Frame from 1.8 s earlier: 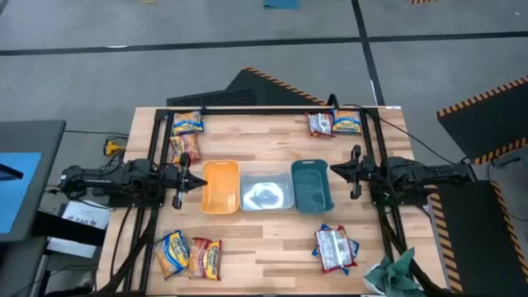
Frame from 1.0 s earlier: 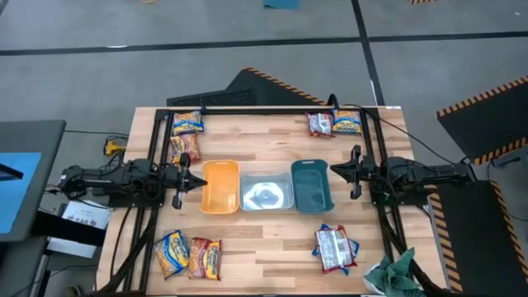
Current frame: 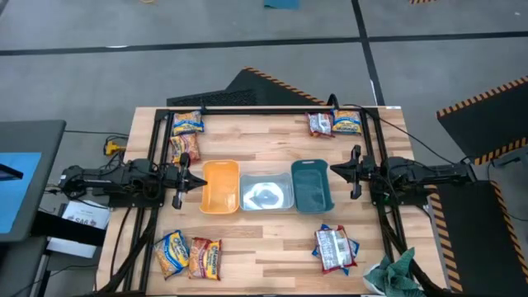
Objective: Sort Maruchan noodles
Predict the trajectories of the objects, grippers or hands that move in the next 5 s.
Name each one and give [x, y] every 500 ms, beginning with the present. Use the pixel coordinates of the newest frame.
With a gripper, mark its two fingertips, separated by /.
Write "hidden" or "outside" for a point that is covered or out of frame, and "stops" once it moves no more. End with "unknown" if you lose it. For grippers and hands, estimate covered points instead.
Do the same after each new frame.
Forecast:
robot's left gripper: [207, 184]/[207, 184] [207, 184]/[207, 184] [207, 184]/[207, 184] [207, 184]/[207, 184] [207, 184]/[207, 184] [203, 165]/[203, 165] [195, 121]/[203, 126] [192, 118]/[200, 120] [195, 120]/[202, 121] [196, 124]/[196, 124] [205, 121]/[205, 121]

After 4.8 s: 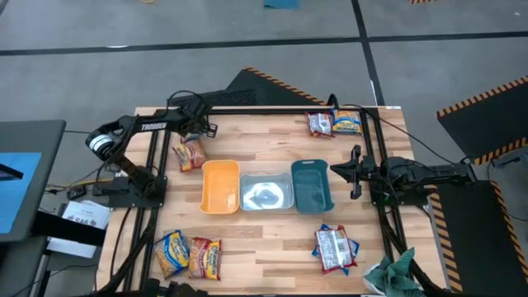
blue Maruchan noodle packet: [192, 129] [205, 122] [220, 124] [229, 161] [225, 174] [222, 187] [221, 192] stops
robot's left gripper: [201, 125]/[201, 125] [211, 119]/[211, 119] [217, 122]/[217, 122] [226, 159]/[226, 159] [219, 181]/[219, 181] [217, 173]/[218, 178] [211, 203]/[211, 212] [186, 229]/[188, 238] [181, 227]/[183, 237] [175, 229]/[178, 238] [174, 228]/[176, 236]

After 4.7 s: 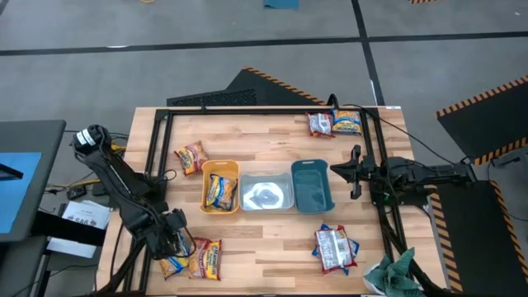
blue Maruchan noodle packet: [172, 254] [173, 249] [174, 244] [193, 223] [205, 228] [206, 235] [205, 236] [205, 236] [207, 231] [213, 207] [220, 184]
red Maruchan noodle packet: [205, 258] [206, 258] [206, 258] [208, 258] [209, 260] [209, 261] [210, 263] [211, 264] [211, 266] [213, 269] [214, 271]
robot's left gripper: [175, 230]/[177, 239] [171, 230]/[172, 234] [173, 230]/[173, 230] [183, 221]/[183, 221] [194, 186]/[194, 186] [204, 215]/[204, 219] [197, 223]/[199, 235] [200, 229]/[206, 238] [198, 229]/[203, 236] [198, 225]/[198, 225] [212, 184]/[212, 184]

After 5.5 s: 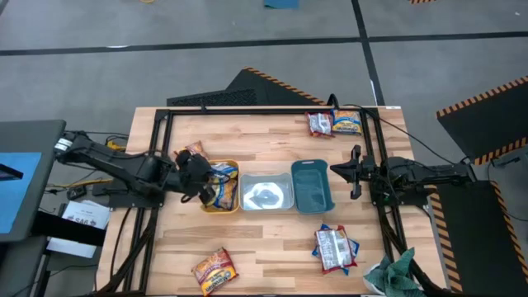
blue Maruchan noodle packet: [346, 121] [346, 121] [346, 121] [346, 121] [346, 121] [346, 121] [346, 121] hidden hidden [345, 125] [341, 133]
robot's left gripper: [216, 173]/[216, 173] [237, 184]/[237, 184] [231, 198]/[231, 198] [220, 164]/[220, 164] stops
robot's right gripper: [330, 168]/[330, 166] [330, 168]/[330, 166] [332, 164]/[332, 163] [331, 136]/[333, 134] [342, 122]/[352, 123] [338, 124]/[348, 125] [341, 129]/[341, 129] [338, 125]/[339, 124] [341, 129]/[351, 130] [340, 130]/[348, 131] [343, 140]/[343, 140]

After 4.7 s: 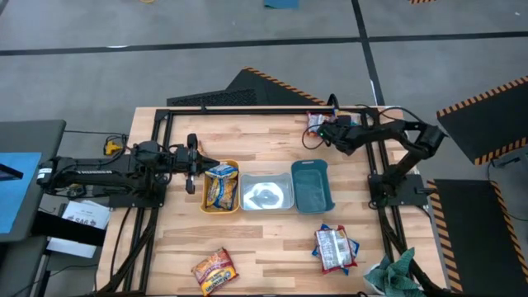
blue Maruchan noodle packet: [345, 125] [339, 139] [337, 142] [335, 146] [333, 147] [328, 142] [300, 140] [251, 183] [229, 186] [220, 192] [224, 195]
dark green plastic container: [312, 186] [314, 196] stops
robot's left gripper: [219, 162]/[219, 162] [219, 162]/[219, 162] [219, 162]/[219, 162] [219, 162]/[219, 162] [219, 163]/[219, 163] [219, 157]/[219, 157] [219, 154]/[219, 154] [217, 148]/[217, 148] stops
robot's right gripper: [346, 132]/[347, 132] [340, 143]/[340, 143] [337, 138]/[340, 137] [331, 148]/[341, 143] [332, 149]/[341, 144] [341, 145]/[342, 145] [303, 140]/[303, 140] [251, 185]/[251, 185] [223, 186]/[223, 186] [222, 187]/[224, 179] [246, 181]/[249, 168]

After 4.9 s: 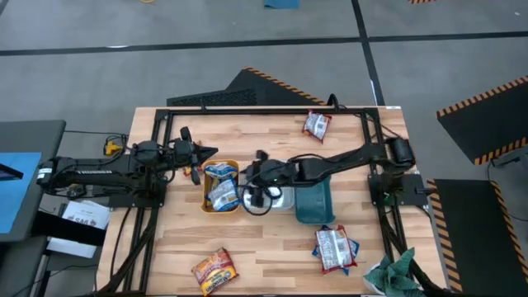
red and white noodle packet: [317, 125] [317, 125] [317, 125] [316, 125] [316, 124] [315, 125] [313, 132] [307, 142] [307, 170] [311, 188] [316, 195]
robot's right gripper: [238, 185]/[240, 172] [295, 154]/[302, 146] [313, 126]/[322, 125] [313, 125]/[321, 126] [313, 128]/[320, 128] [320, 133]/[320, 133] [318, 129]/[318, 129] [313, 134]/[313, 134] [311, 171]/[311, 171] [317, 183]/[317, 183] [321, 192]/[321, 192]

